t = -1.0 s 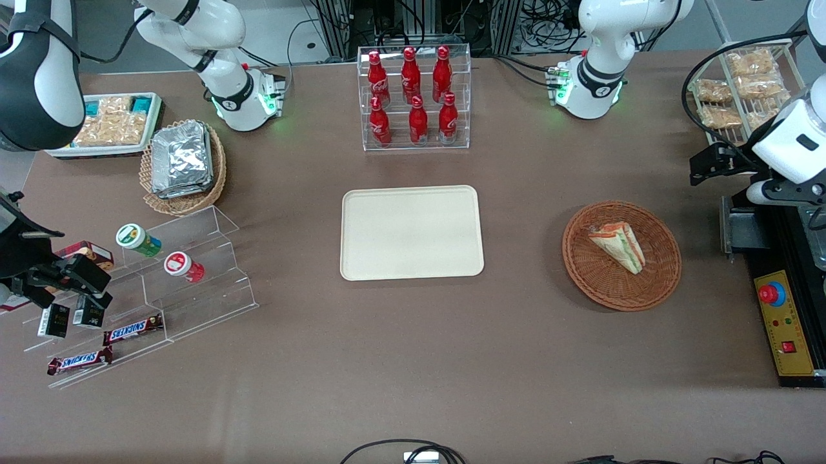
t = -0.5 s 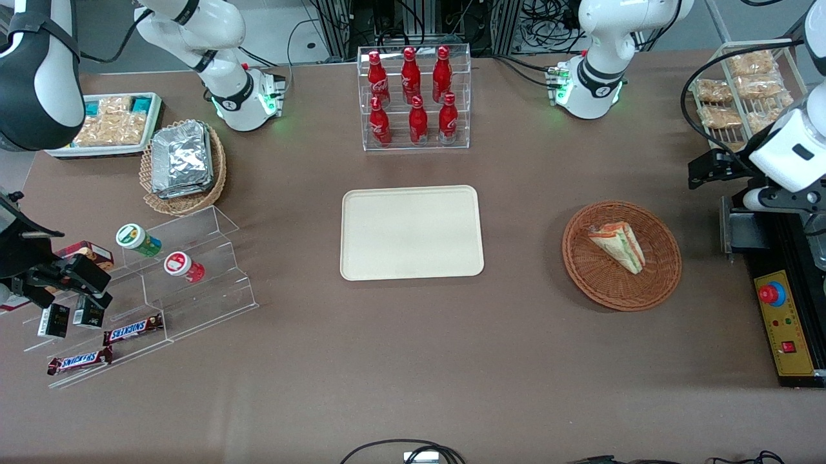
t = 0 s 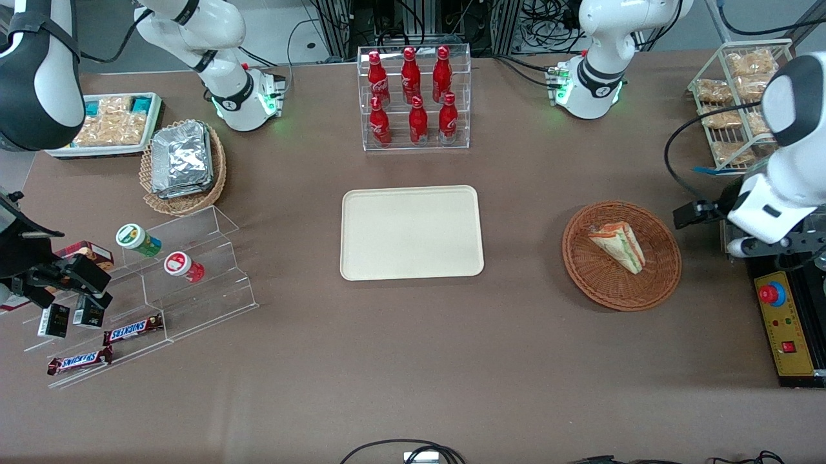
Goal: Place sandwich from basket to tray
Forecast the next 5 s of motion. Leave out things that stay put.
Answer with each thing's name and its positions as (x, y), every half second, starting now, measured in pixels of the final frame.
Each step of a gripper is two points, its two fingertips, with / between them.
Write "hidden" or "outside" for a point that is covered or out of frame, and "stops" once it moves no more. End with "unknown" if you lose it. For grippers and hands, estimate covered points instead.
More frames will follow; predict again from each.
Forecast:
wrapped triangular sandwich: (619, 245) (619, 245) (619, 245) (619, 245) (621, 245) (632, 247) (624, 246) (565, 237) (508, 223) (472, 214) (459, 213)
gripper: (678, 225)/(724, 220) (641, 249)/(674, 232) (620, 251)/(647, 231) (610, 249)/(634, 229) (609, 247)/(629, 230) (621, 246)/(630, 238) (627, 242)/(634, 237) (560, 225)/(567, 223) (498, 200)/(505, 200) (461, 197)/(468, 197) (446, 202)/(453, 203)

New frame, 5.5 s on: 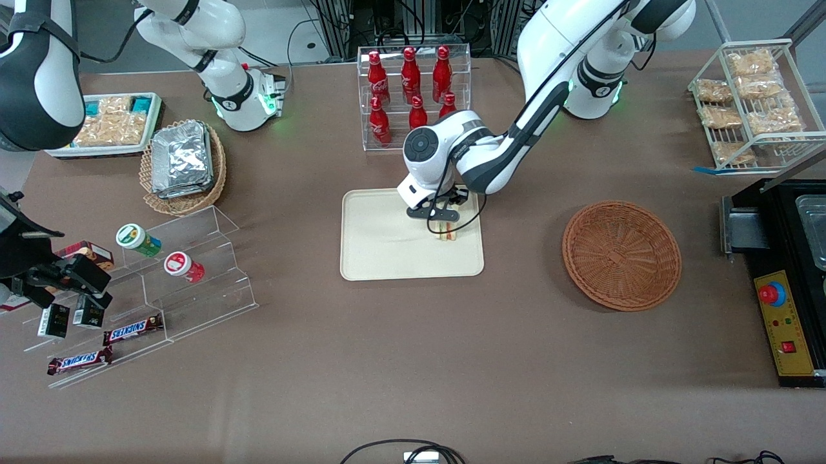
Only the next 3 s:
gripper: (443, 204)/(450, 205) (432, 208)/(459, 208) (459, 247)/(494, 237) (533, 284)/(568, 262) (588, 281)/(625, 258) (629, 261)/(671, 241) (674, 243)/(720, 227)

